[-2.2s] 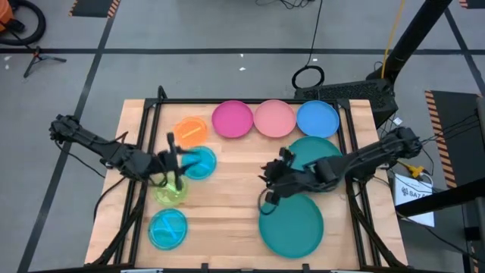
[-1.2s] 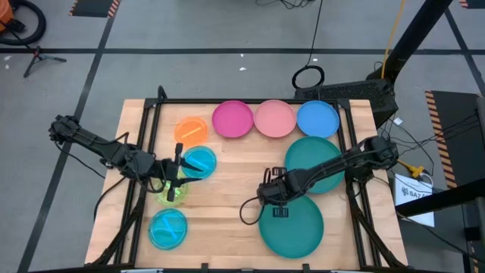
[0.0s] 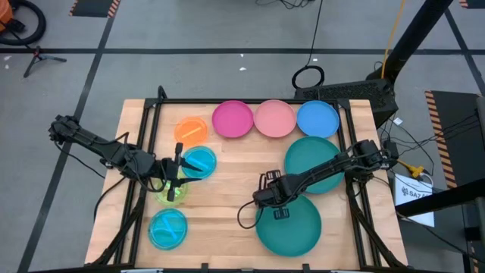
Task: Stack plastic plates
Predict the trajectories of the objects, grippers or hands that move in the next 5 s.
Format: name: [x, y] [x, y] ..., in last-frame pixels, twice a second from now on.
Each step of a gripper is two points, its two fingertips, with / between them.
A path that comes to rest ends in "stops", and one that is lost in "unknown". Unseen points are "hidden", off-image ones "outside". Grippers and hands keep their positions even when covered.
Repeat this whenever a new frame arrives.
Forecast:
large teal plate: [289, 224] [280, 228] [272, 225] [283, 195] [301, 171] [309, 165] [314, 168] [316, 166] stops
robot's right gripper: [272, 199]/[271, 193] [270, 197]/[270, 196] [269, 189]/[269, 189] [282, 164]/[282, 164] [314, 139]/[314, 139] [329, 141]/[329, 141] [332, 143]/[334, 141] [316, 145]/[320, 141] [277, 140]/[281, 137] [268, 138]/[271, 133] [273, 139]/[275, 134]

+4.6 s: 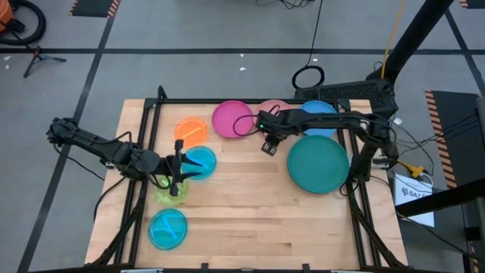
light pink plate: [274, 118] [274, 118] [274, 118] [275, 118] [274, 119] [278, 126] [292, 141] [314, 156] [317, 161] stops
robot's right gripper: [270, 139]/[272, 135] [271, 138]/[273, 133] [269, 139]/[270, 134] [269, 140]/[270, 136] [270, 138]/[271, 137] [268, 142]/[268, 142] [290, 161]/[290, 161] [308, 174]/[308, 173] [309, 178]/[309, 177] [308, 180]/[310, 176] [300, 170]/[303, 166]

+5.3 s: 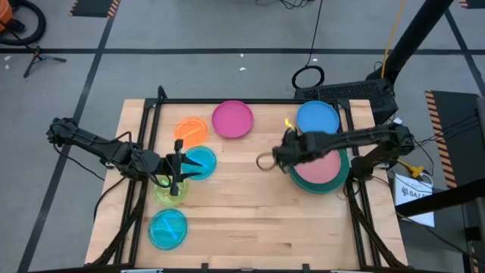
blue plate: [318, 119] [318, 119] [318, 119] [317, 119] [316, 120] [313, 119] [301, 115] [290, 111] [286, 118] [287, 133] [289, 149]
robot's right gripper: [295, 152]/[299, 150] [289, 120]/[293, 119] [294, 116]/[298, 115] [295, 122]/[298, 121] [292, 123]/[296, 121] [294, 122]/[294, 122] [293, 120]/[293, 120] [277, 119]/[277, 119] [264, 140]/[264, 140] [275, 167]/[275, 167] [282, 170]/[282, 170]

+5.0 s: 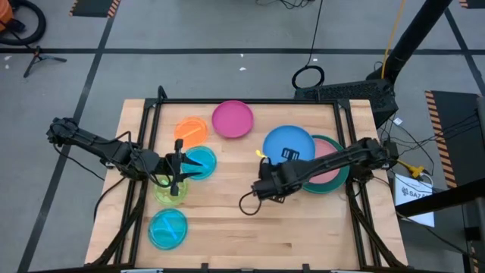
blue plate: [289, 149] [311, 155] [315, 159] stops
robot's left gripper: [203, 166]/[203, 173] [203, 166]/[203, 173] [203, 166]/[203, 173] [203, 166]/[203, 173] [209, 170]/[209, 177] [218, 169]/[219, 176] [213, 161]/[213, 168] [201, 155]/[201, 162] stops
robot's right gripper: [282, 170]/[282, 170] [298, 170]/[299, 170] [305, 172]/[306, 171] [302, 173]/[305, 168] [289, 160]/[293, 154] [282, 151]/[286, 147] [260, 138]/[263, 135] [246, 130]/[248, 126] [238, 132]/[239, 128] [235, 131]/[237, 125] [235, 140]/[237, 132]

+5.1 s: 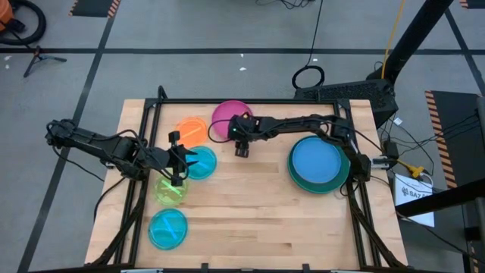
magenta plate: [233, 119] [233, 119] [241, 121] [258, 121] [284, 129] [311, 147] [316, 153] [316, 157] stops
robot's left gripper: [198, 154]/[199, 161] [199, 154]/[199, 161] [199, 154]/[199, 161] [200, 157]/[200, 164] [207, 175]/[207, 181] [213, 183]/[213, 190] [213, 183]/[214, 190] [214, 176]/[215, 183] [214, 161]/[216, 166] [208, 155]/[211, 159] [205, 151]/[209, 155]
robot's right gripper: [236, 141]/[238, 132] [238, 138]/[239, 133] [238, 138]/[238, 138] [250, 136]/[250, 136] [284, 145]/[284, 145] [306, 163]/[306, 163] [305, 168]/[307, 165] [291, 162]/[294, 156] [267, 157]/[268, 150] [259, 161]/[259, 153] [257, 164]/[257, 156]

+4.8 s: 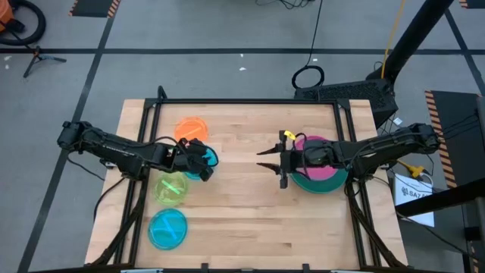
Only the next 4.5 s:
robot's left gripper: [207, 153]/[211, 158] [198, 149]/[202, 152] [184, 157]/[189, 160] [183, 156]/[188, 159] [182, 161]/[186, 164] [187, 157]/[191, 161] [185, 157]/[189, 160] [182, 154]/[187, 157] stops

